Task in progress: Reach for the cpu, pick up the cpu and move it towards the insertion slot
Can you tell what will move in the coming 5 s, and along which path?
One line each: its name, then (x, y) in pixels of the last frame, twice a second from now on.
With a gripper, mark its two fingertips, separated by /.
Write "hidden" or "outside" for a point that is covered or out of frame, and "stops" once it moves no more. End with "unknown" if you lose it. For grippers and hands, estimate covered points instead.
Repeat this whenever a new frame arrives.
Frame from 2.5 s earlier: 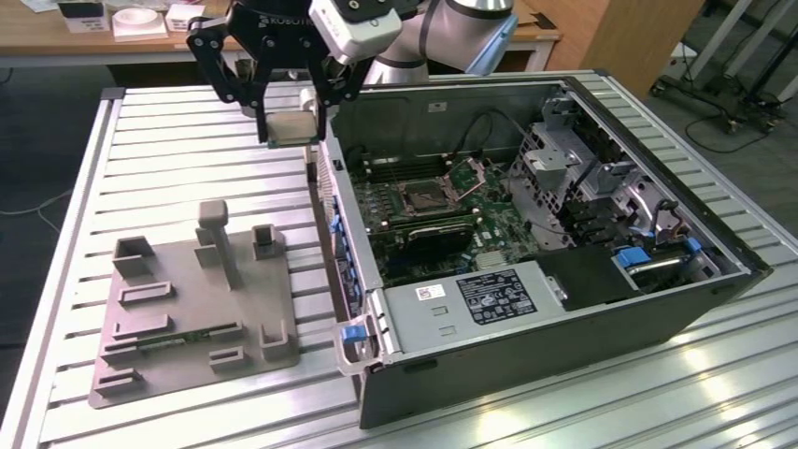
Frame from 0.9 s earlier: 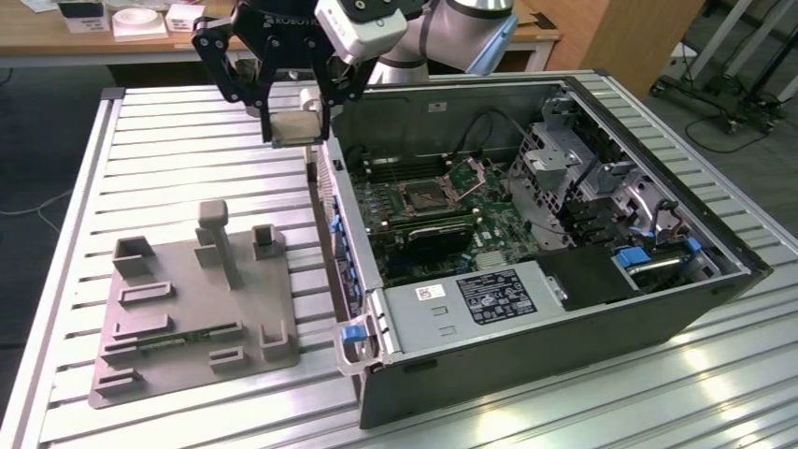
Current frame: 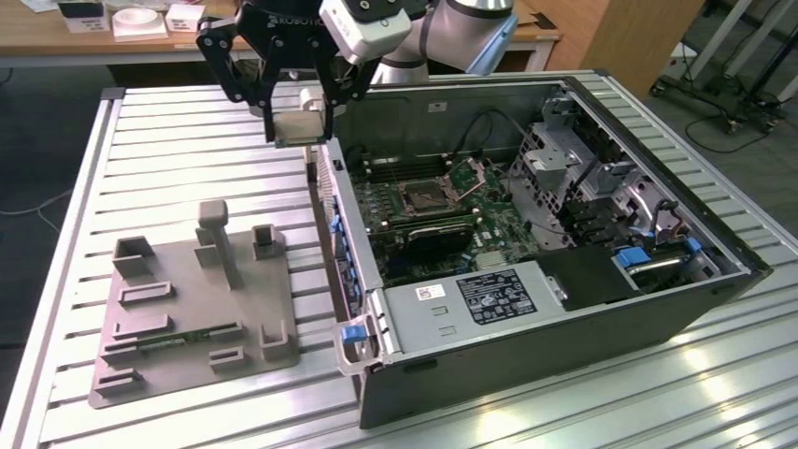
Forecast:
silver square CPU: (299, 127) (301, 127) (302, 127) (306, 127) (311, 127) (316, 127) (320, 126) (324, 125) (328, 125) (332, 125) (336, 124)
gripper: (329, 133)/(281, 134) (330, 133)/(282, 134) (332, 132)/(284, 134) (336, 132)/(288, 133) (341, 132)/(293, 133) (345, 132)/(298, 133) (349, 131)/(302, 132) (353, 131)/(306, 132) (356, 131)/(310, 132) (360, 131)/(313, 132) (363, 130)/(317, 131)

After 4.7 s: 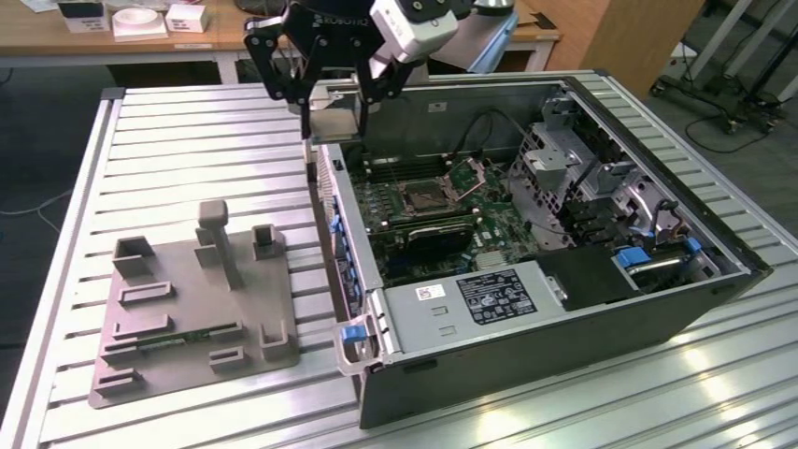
silver square CPU: (333, 125) (337, 124) (341, 123) (344, 123) (348, 123) (352, 123) (355, 122) (358, 122) (362, 122) stops
gripper: (361, 131)/(315, 132) (365, 130)/(319, 131) (368, 130)/(322, 131) (372, 130)/(326, 131) (375, 130)/(329, 131) (378, 130)/(333, 131) (381, 129)/(337, 130) (385, 129)/(340, 130) stops

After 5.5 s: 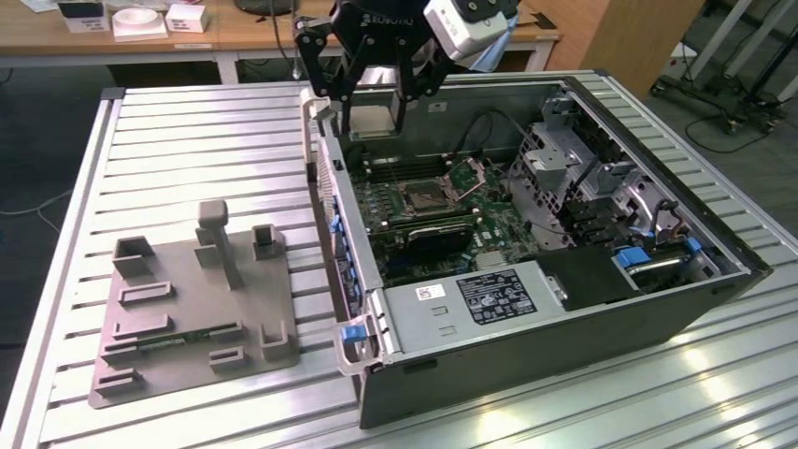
silver square CPU: (372, 121) (377, 121) (379, 120) (382, 120) (384, 120) (388, 120) stops
gripper: (396, 128)/(352, 129) (401, 127)/(358, 128) (404, 127)/(361, 127) (406, 126)/(363, 127) (408, 126)/(365, 127) (411, 126)/(368, 127) stops

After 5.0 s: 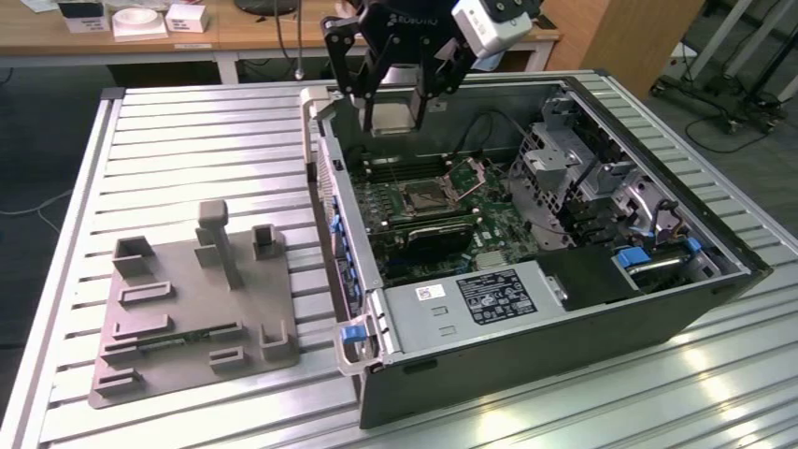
silver square CPU: (393, 118) (393, 116) (393, 114) (393, 114) (393, 114) (392, 112) (391, 109) (392, 108) (395, 106) (398, 103) (398, 100)
gripper: (416, 125)/(374, 126) (416, 123)/(374, 124) (415, 120)/(374, 121) (415, 120)/(374, 121) (415, 120)/(374, 120) (415, 119)/(373, 119) (413, 115)/(372, 116) (413, 113)/(373, 114) (416, 112)/(376, 112) stops

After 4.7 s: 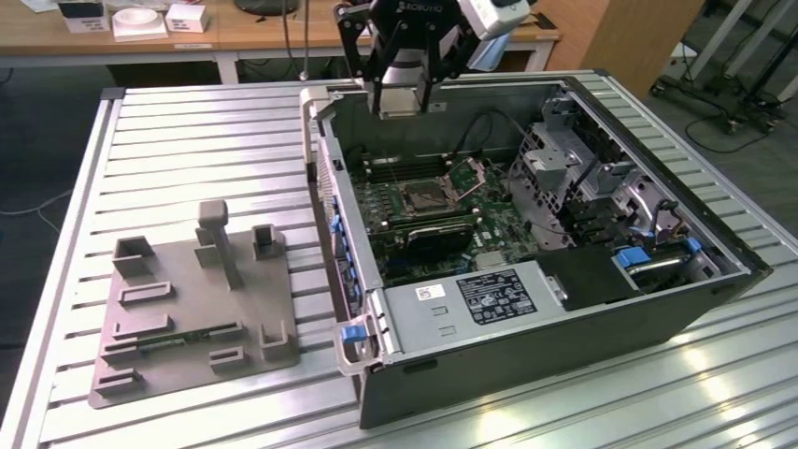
silver square CPU: (399, 102) (398, 99) (400, 96) (404, 95) (405, 93) (405, 92) (406, 91) (408, 89) (412, 89) stops
gripper: (421, 109)/(381, 110) (419, 106)/(380, 106) (420, 102)/(382, 103) (424, 100)/(386, 100) (426, 98)/(388, 98) (426, 97)/(389, 97) (427, 96)/(390, 96) (428, 95)/(391, 95) (432, 95)/(395, 95) (435, 94)/(399, 94) (438, 93)/(402, 93)

